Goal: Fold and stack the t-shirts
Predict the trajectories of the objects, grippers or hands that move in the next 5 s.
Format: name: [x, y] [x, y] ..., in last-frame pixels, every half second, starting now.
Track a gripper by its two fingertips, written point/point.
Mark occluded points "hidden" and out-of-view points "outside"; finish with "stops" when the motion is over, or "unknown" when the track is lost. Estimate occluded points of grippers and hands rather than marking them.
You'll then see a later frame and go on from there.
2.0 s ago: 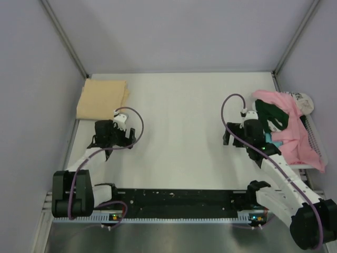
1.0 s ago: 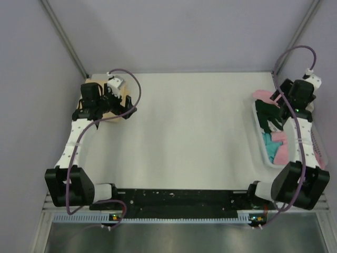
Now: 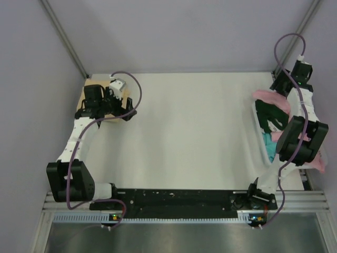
pink t-shirt: [294, 132] [293, 130] [301, 104] [251, 101] [210, 113] [197, 139] [197, 139] [196, 138] [189, 123] [188, 128] [186, 154]
robot's left gripper: [123, 104]/[136, 112] [123, 105]/[136, 112] [119, 103]/[134, 110] [102, 96]/[120, 100] [103, 87]/[122, 93] [155, 121]/[160, 134] [165, 165]/[163, 178] [161, 162]/[161, 162] [121, 107]/[121, 107] [97, 96]/[97, 96] [128, 131]/[128, 131]
robot's right gripper: [274, 88]/[284, 93] [279, 91]/[279, 91] [330, 43]/[330, 44] outside [239, 29]/[239, 29] [230, 113]/[230, 113] [231, 116]/[231, 116] [233, 114]/[233, 115] [254, 86]/[254, 87] [260, 93]/[260, 93] [234, 111]/[234, 111]

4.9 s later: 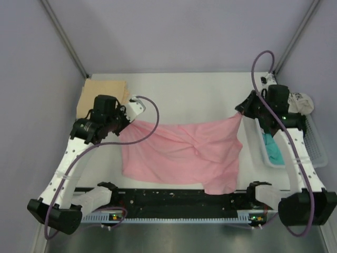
pink t-shirt: [185, 153] [192, 155] [192, 155] [193, 154] [193, 154] [193, 154] [191, 148] [198, 136] [196, 129] [186, 107] [191, 84]
robot's left gripper: [124, 122]/[124, 122] [134, 151]/[134, 151] [136, 151]/[136, 151] [134, 149]/[136, 157] [134, 155]/[138, 164] [131, 158]/[133, 164] [128, 149]/[128, 149] [110, 109]/[110, 109] [98, 104]/[98, 104] [108, 77]/[108, 77] [100, 59]/[100, 59]
robot's right gripper: [237, 107]/[237, 107] [226, 119]/[236, 122] [224, 145]/[231, 146] [223, 145]/[223, 145] [224, 139]/[224, 139] [225, 137]/[225, 137] [226, 124]/[226, 124] [254, 89]/[254, 89] [273, 89]/[273, 89] [241, 52]/[241, 52] [267, 33]/[267, 33]

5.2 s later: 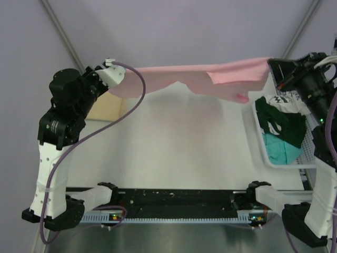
pink t-shirt: [197, 80] [192, 109] [182, 96] [182, 73] [186, 105] [180, 135] stops
robot's left gripper: [96, 73]/[96, 73] [97, 80]/[97, 80] [109, 60]/[109, 60] [100, 42]/[100, 42] [121, 130]/[121, 130] [120, 159]/[120, 159] [120, 148]/[120, 148] [118, 142]/[120, 145] [116, 132]/[119, 138] [120, 151]/[121, 155] [121, 162]/[122, 163]
robot's right gripper: [270, 57]/[271, 57] [266, 64]/[266, 64] [237, 35]/[237, 35] [253, 29]/[253, 29] [231, 141]/[231, 141] [225, 159]/[225, 159] [224, 142]/[224, 142] [223, 139]/[226, 139] [228, 139]/[238, 142] [227, 159]/[228, 160] [234, 158]/[235, 159]

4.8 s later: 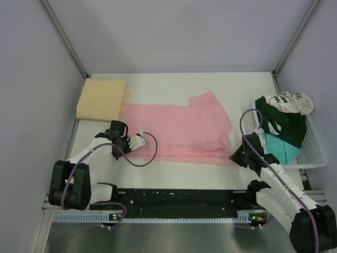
pink t-shirt: [179, 132] [178, 137] [176, 140] stops
robot's left gripper: [120, 155]/[120, 155] [115, 163]/[118, 171] [112, 157]/[116, 165] [112, 158]/[116, 166] [112, 158]/[116, 166] [111, 157]/[115, 165] [111, 156]/[115, 164] [110, 125]/[117, 133] [123, 100]/[129, 106] [128, 105]/[132, 112] [132, 116]/[132, 116]
robot's right gripper: [232, 158]/[232, 158] [238, 150]/[241, 152] [201, 155]/[201, 155] [197, 163]/[197, 163] [190, 156]/[190, 156] [190, 155]/[190, 155] [217, 158]/[217, 158] [215, 115]/[224, 117] [200, 93]/[210, 93] [200, 99]/[210, 98] [202, 90]/[212, 90]

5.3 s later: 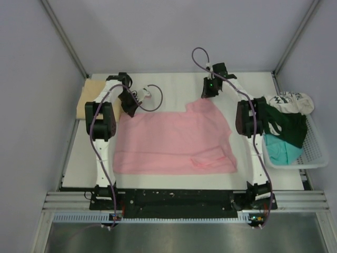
pink t-shirt: [176, 140] [175, 145] [174, 151] [174, 153] [174, 153] [174, 154] [175, 151] [177, 144] [184, 126] [183, 127] [190, 133]
robot's left gripper: [133, 117]/[133, 117] [130, 117]/[130, 117] [127, 135]/[127, 135] [126, 141]/[126, 142] [120, 140]/[123, 152] [99, 100]/[115, 112] [119, 108]/[122, 109] [124, 144]/[124, 144] [144, 150]/[144, 150] [144, 147]/[144, 147] [166, 157]/[166, 162]
robot's right gripper: [201, 98]/[203, 98] [209, 111]/[209, 111] [219, 143]/[219, 143] [220, 152]/[221, 152] [216, 154]/[217, 154] [193, 160]/[194, 160] [208, 153]/[208, 153] [219, 137]/[219, 137] [210, 82]/[210, 82] [213, 99]/[213, 100] [201, 87]/[205, 88]

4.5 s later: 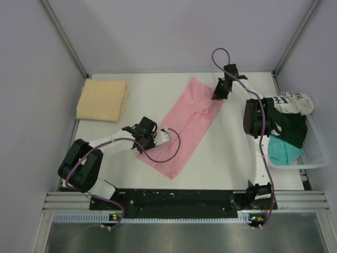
pink t-shirt: [183, 127] [190, 133] [190, 133] [190, 133] [190, 132] [192, 125] [192, 119] [192, 117] stops
robot's left gripper: [145, 149]/[145, 149] [167, 156]/[166, 161] [165, 163]/[160, 180] [164, 170]/[159, 181] [164, 177]/[164, 177] [167, 159]/[167, 159] [174, 122]/[174, 122] [174, 120]/[174, 120] [171, 112]/[173, 115] [169, 116]/[171, 123] [168, 135]/[168, 143]
robot's right gripper: [212, 99]/[212, 99] [201, 87]/[206, 88] [201, 141]/[211, 128] [207, 187]/[202, 175] [204, 188]/[202, 183] [202, 158]/[202, 158] [208, 132]/[208, 132] [212, 125]/[212, 125] [213, 119]/[216, 117] [204, 145]/[207, 134] [206, 151]/[206, 145]

